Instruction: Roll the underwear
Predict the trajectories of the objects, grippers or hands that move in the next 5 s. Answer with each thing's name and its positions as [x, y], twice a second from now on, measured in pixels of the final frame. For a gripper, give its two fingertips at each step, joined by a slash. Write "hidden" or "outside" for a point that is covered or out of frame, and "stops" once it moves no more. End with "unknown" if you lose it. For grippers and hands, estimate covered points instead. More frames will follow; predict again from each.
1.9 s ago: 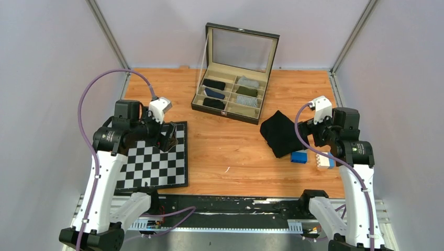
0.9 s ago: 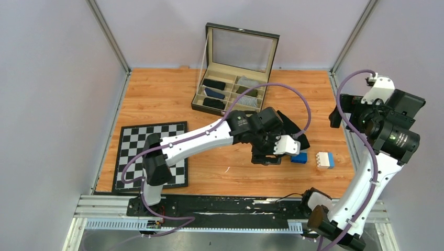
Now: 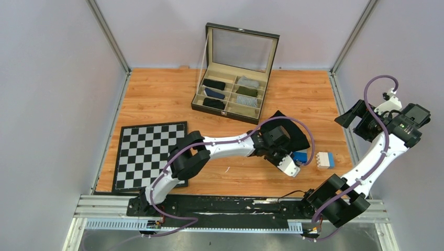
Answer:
black underwear: [284, 134] [284, 134] [282, 134] [264, 141] [260, 132] [253, 131] [250, 131] stops
robot's left gripper: [284, 157]/[281, 162] [281, 157]/[279, 160] [281, 157]/[281, 157] [265, 126]/[265, 126] [267, 99]/[267, 99] [233, 97]/[233, 97] [223, 99]/[223, 99] [225, 100]/[225, 100] [225, 100]/[225, 100] [225, 101]/[225, 101] [221, 104]/[221, 104]
robot's right gripper: [337, 119]/[354, 129] [337, 120]/[355, 129] [334, 123]/[354, 131] [324, 127]/[344, 130] [287, 135]/[298, 132] [263, 140]/[269, 136] [249, 154]/[251, 147] [245, 159]/[245, 151] [242, 158]/[242, 150] [241, 157]/[241, 150] [245, 146]/[244, 146]

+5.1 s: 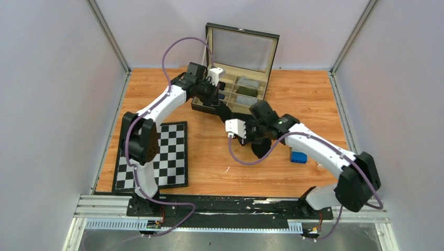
black underwear: [248, 129] [238, 128] [236, 165] [240, 165] [242, 156] [243, 156] [242, 155] [240, 154] stops
robot's left gripper: [219, 103]/[219, 103] [210, 97]/[210, 97] [199, 148]/[199, 148] [203, 147]/[203, 147] [201, 121]/[208, 121] [211, 131]/[214, 131] [216, 135]/[217, 135] [209, 133]/[210, 133] [204, 132]/[208, 132] [207, 139]/[209, 139] [207, 137]/[210, 137]
robot's right gripper: [245, 138]/[245, 138] [260, 118]/[260, 117] [266, 144]/[266, 143] [264, 147]/[265, 147] [274, 124]/[283, 124] [269, 129]/[272, 129] [271, 152]/[273, 153] [280, 163]/[280, 163] [276, 158]/[277, 159] [267, 128]/[268, 127] [266, 133]/[266, 133]

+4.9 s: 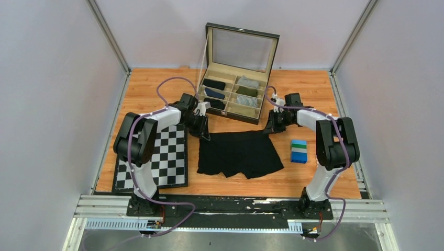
black underwear: [239, 153] [244, 148] [248, 145] [248, 145] [248, 145] [248, 147] [248, 150] [246, 149] [241, 147] stops
robot's left gripper: [207, 139]/[210, 139] [209, 134]/[213, 135] [210, 147]/[213, 147] [210, 151]/[212, 151] [209, 151]/[211, 151] [208, 150]/[209, 150] [207, 150]/[208, 150] [213, 134]/[215, 134] [212, 133]/[215, 133] [204, 125]/[209, 125] [203, 124]/[209, 125]
robot's right gripper: [264, 132]/[264, 132] [275, 128]/[276, 128] [253, 147]/[253, 145] [239, 166]/[239, 165] [234, 163]/[234, 162] [237, 168]/[237, 168] [241, 176]/[240, 175] [235, 146]/[235, 144] [248, 135]/[249, 133] [260, 134]/[262, 132] [264, 134]/[266, 131]

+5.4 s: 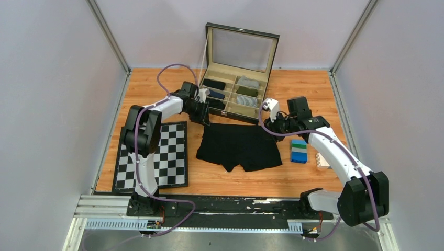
black underwear: [239, 146] [239, 147] [238, 147] [238, 148] [237, 148] [237, 148] [237, 148] [235, 147] [228, 143] [222, 141] [221, 140]
robot's left gripper: [205, 124]/[209, 124] [207, 125]/[207, 125] [203, 128]/[203, 128] [204, 129]/[204, 129] [204, 130]/[204, 130] [205, 131]/[205, 131] [205, 131]/[205, 131] [204, 131]/[204, 131] [198, 112]/[198, 112] [202, 114]/[202, 114] [201, 115]/[201, 115]
robot's right gripper: [263, 137]/[266, 134] [220, 154]/[219, 149] [203, 166]/[202, 161] [198, 166]/[197, 161] [198, 166]/[197, 162] [196, 165]/[195, 160] [195, 164]/[195, 159] [195, 161]/[195, 161] [174, 159]/[174, 158] [193, 146]/[193, 145] [177, 147]/[177, 145]

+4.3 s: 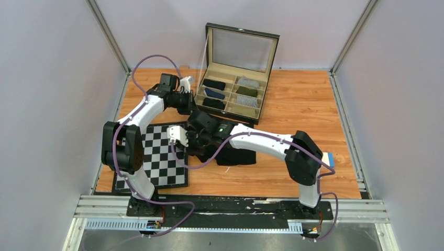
robot's left gripper: [200, 114]/[200, 114] [201, 114]/[201, 114] [201, 116]/[201, 116] [201, 116]/[201, 116] [201, 116]/[201, 116] [200, 117]/[200, 117] [199, 118]/[199, 118] [199, 118]/[199, 118] [197, 118]/[197, 118] [208, 118]/[208, 118] [232, 114]/[232, 114]
robot's right gripper: [187, 153]/[187, 152] [183, 148]/[183, 145] [176, 148]/[176, 144] [177, 149]/[178, 145] [177, 146]/[177, 145] [171, 143]/[172, 142] [175, 145]/[176, 141] [176, 145]/[176, 144] [171, 149]/[171, 148] [190, 151]/[190, 151] [217, 143]/[217, 143]

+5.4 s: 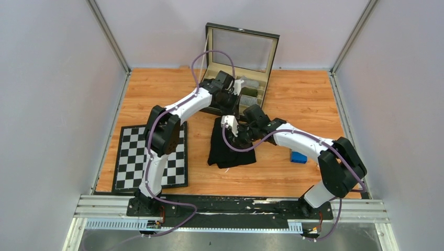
robot's left gripper: [239, 117]/[239, 117] [241, 117]/[241, 117] [244, 117]/[244, 117] [246, 117]/[246, 117] [246, 120]/[246, 120] [252, 122]/[252, 122] [255, 123]/[258, 125] [232, 114]/[237, 117] [235, 152]/[237, 153] [223, 158]/[226, 158] [214, 152]/[220, 154]
robot's right gripper: [230, 150]/[230, 150] [236, 152]/[236, 151] [241, 148]/[241, 148] [247, 154]/[247, 154] [251, 155]/[252, 155] [251, 157]/[251, 157] [250, 162]/[251, 159] [260, 129]/[262, 126] [251, 130]/[252, 130] [249, 138]/[250, 138] [244, 133]/[246, 132]

